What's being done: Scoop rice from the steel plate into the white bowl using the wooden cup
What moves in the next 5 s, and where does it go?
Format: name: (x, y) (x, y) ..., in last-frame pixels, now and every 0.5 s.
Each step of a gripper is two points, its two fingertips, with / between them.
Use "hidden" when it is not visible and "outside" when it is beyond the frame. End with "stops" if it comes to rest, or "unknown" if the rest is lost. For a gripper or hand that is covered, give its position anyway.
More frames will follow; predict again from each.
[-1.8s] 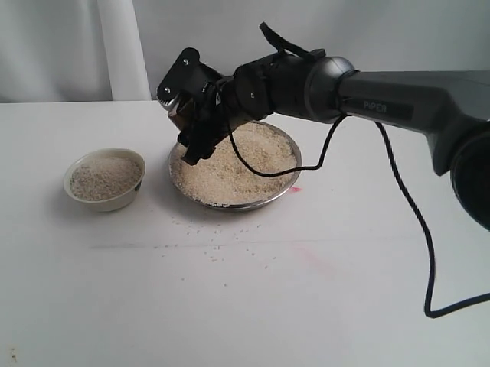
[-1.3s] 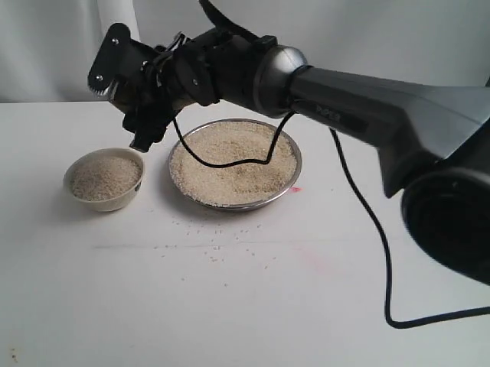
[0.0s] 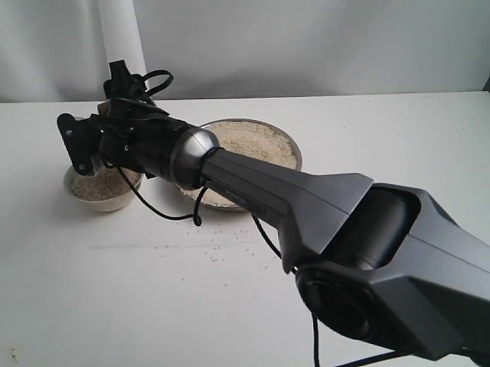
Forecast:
wooden cup: (125, 122) (136, 127) (128, 127) (114, 125) (110, 118) (106, 111) (100, 106) hidden (269, 119) (274, 128) (276, 136)
robot's right gripper: (143, 136)/(128, 91) (157, 143)/(133, 103) (143, 138)/(114, 99) (134, 135)/(100, 99) (132, 123)/(93, 91) (128, 115)/(86, 83) (116, 107)/(81, 66) (139, 100)/(147, 46) (256, 119)/(262, 76) (278, 151)/(279, 112) (284, 146)/(283, 106)

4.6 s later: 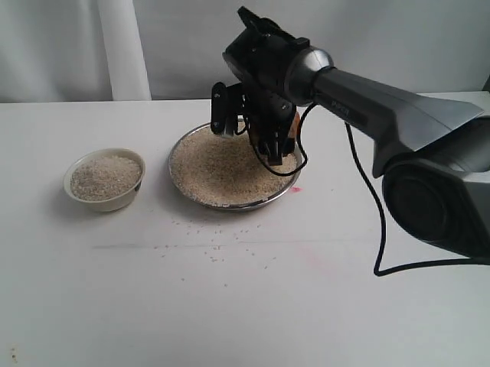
wooden cup: (275, 131) (277, 137) (262, 151) (248, 155) (241, 156) (234, 155) (227, 154) (224, 149) (225, 136) (226, 124) (210, 116)
robot's right gripper: (280, 153)/(280, 114) (285, 148)/(283, 109) (289, 160)/(278, 121) (272, 162)/(259, 124) (268, 168)/(256, 131) (251, 175)/(243, 136) (226, 185)/(231, 147) (212, 187)/(228, 153) (217, 184)/(240, 154) (219, 167)/(244, 137) (175, 136)/(204, 102)

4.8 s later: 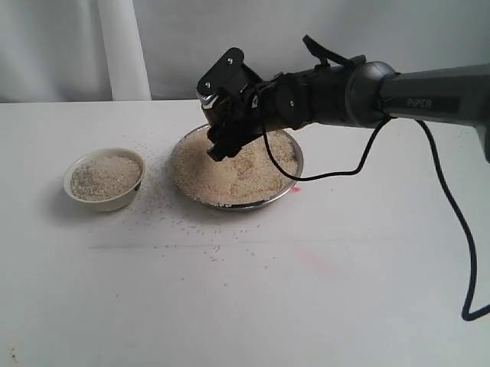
wooden cup: (227, 116) (186, 115) (145, 113) (138, 113) (124, 115) (121, 120) (119, 122) (116, 122) (114, 120) (108, 111) (98, 109)
robot's right gripper: (211, 140)/(239, 109) (123, 116)/(149, 74) (134, 133)/(141, 88) (139, 133)/(138, 88) (134, 133)/(126, 87) (137, 137)/(123, 93) (141, 135)/(119, 94) (132, 134)/(105, 95) (135, 131)/(103, 94) (147, 130)/(110, 101) (120, 113)/(79, 81)

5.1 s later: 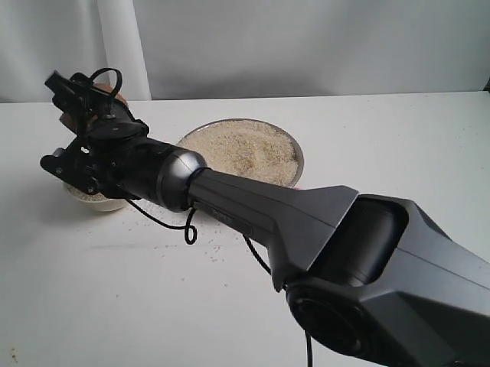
wooden cup: (96, 110) (106, 105) (132, 54) (182, 70) (214, 54) (258, 13) (333, 39) (363, 133) (360, 163) (348, 184) (352, 187)
robot's right gripper: (118, 114)/(77, 81) (125, 110)/(87, 75) (121, 71)/(122, 13) (185, 106)/(197, 59) (205, 91)/(225, 46) (225, 19)/outside (317, 87)/(362, 50) (325, 149)/(372, 130) (335, 179)/(376, 161) (314, 201)/(349, 179) (320, 199)/(356, 179)

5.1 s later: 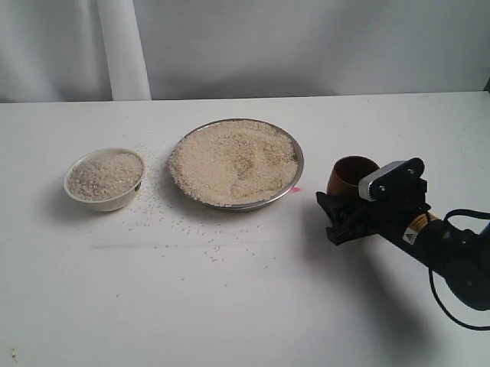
wooden cup: (354, 187) (358, 185) (348, 196) stops
robot's right gripper: (320, 196)/(356, 176) (325, 194)/(362, 175) (316, 201)/(358, 179) (321, 195)/(367, 175) (333, 177)/(383, 153) (364, 111)/(421, 88) (440, 60)/(454, 54) outside outside outside outside

